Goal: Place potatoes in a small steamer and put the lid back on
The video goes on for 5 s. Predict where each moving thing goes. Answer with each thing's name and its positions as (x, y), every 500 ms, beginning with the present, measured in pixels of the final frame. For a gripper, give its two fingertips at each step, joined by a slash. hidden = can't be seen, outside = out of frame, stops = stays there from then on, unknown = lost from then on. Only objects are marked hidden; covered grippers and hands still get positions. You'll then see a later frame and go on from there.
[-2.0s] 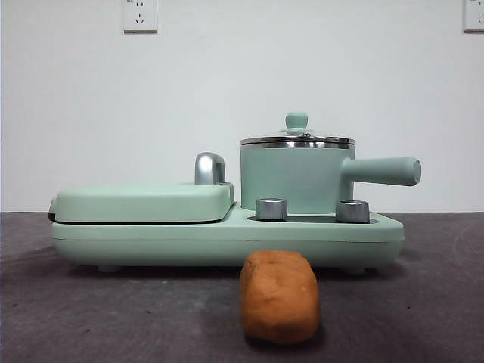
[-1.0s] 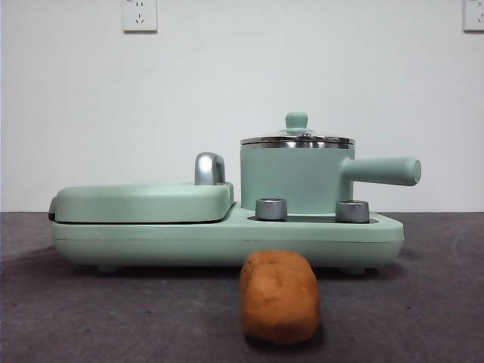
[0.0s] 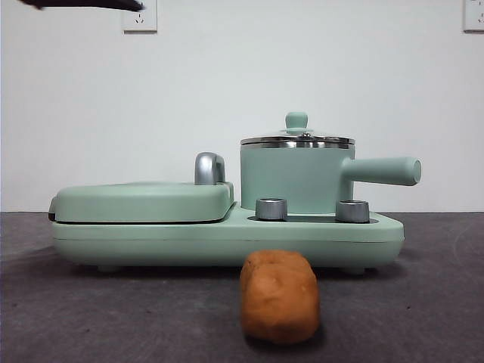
glass lid with green knob: (297, 134) (297, 134) (297, 134) (297, 134) (297, 134) (297, 134) (295, 121) (275, 69) (215, 38) (173, 18) (166, 22)
left gripper: (140, 11)/(145, 7) (212, 35)/(240, 1) (262, 77)/(308, 49) (278, 108)/(322, 93) (282, 123)/(315, 115) (286, 129)/(309, 124) (286, 112)/(306, 109) (265, 52)/(286, 48) (204, 17)/(228, 14) (162, 0)/(184, 0) (156, 0)/(178, 0)
right gripper: outside outside outside outside outside outside outside outside (391, 32)/(460, 98) (289, 169)/(381, 211) (241, 245)/(335, 258)

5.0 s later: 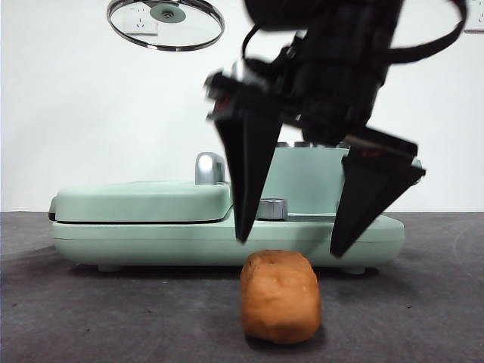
glass lid with green knob: (166, 22) (164, 22) (161, 23) (155, 24) (154, 30) (156, 39) (156, 39) (156, 39) (154, 41) (154, 41) (175, 36)
orange-brown potato: (280, 297) (284, 296) (284, 254) (277, 156) (292, 110) (297, 136) hidden hidden hidden hidden hidden
left gripper: (156, 0)/(178, 0) (155, 0)/(177, 0) (152, 0)/(174, 0) (146, 0)/(169, 0) (145, 6)/(168, 6) (147, 17)/(170, 17) (147, 18)/(170, 17) (147, 18)/(170, 17) (146, 19)/(169, 18) (146, 20)/(169, 18) (168, 15)/(190, 14)
right gripper: (241, 242)/(335, 256) (244, 300)/(328, 292) (251, 269)/(310, 248) (250, 166)/(300, 155) (272, 116)/(311, 112) (282, 151)/(314, 148) (284, 156)/(313, 157) (273, 124)/(310, 132) (261, 60)/(303, 75) (362, 27)/(410, 43) (462, 24)/(481, 38)

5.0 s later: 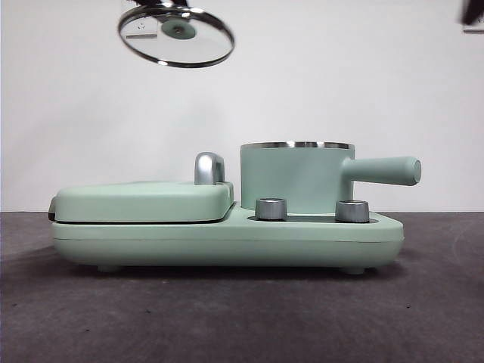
glass lid with green knob: (176, 36) (236, 45) (280, 76) (290, 105) (296, 110) (297, 132) stops
left gripper: (169, 15)/(191, 14) (226, 23)/(248, 20) (270, 58)/(293, 55) (280, 87)/(302, 84) (286, 95)/(308, 92) (287, 121)/(309, 118) (289, 123)/(309, 120) (288, 127)/(308, 122) (281, 122)/(306, 112) (249, 95)/(296, 67) outside

